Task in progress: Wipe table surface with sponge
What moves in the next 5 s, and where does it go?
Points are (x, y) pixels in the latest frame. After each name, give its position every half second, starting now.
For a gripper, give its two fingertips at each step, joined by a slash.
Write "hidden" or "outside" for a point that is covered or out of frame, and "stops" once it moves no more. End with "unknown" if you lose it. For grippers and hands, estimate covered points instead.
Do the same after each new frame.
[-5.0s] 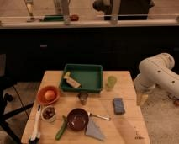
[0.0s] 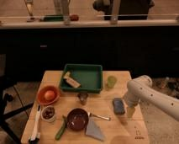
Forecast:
blue-gray sponge: (119, 106) (118, 107) (117, 108) (116, 109) (115, 110) (114, 111) (113, 111) (112, 112) (111, 113) (111, 114) (110, 115)
robot's right gripper: (128, 117)/(121, 99) (127, 117)/(120, 100) (126, 118)/(119, 101) (124, 117)/(118, 104) (120, 112)/(118, 110) (113, 113)/(113, 112) (112, 114)/(112, 113) (113, 115)/(112, 114) (113, 116)/(113, 115) (113, 117)/(112, 116) (113, 118)/(112, 117)

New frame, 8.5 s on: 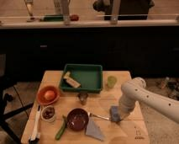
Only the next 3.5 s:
blue-gray sponge: (116, 114) (115, 110) (116, 111) (123, 113) (119, 110) (115, 109) (119, 115) (121, 112)
robot's right gripper: (120, 117)/(119, 116) (120, 112)/(120, 111) (118, 112)/(117, 111) (127, 116)/(126, 115) (126, 112)/(125, 110) (119, 112)/(118, 111) (123, 118)/(122, 117) (126, 115)/(126, 114)

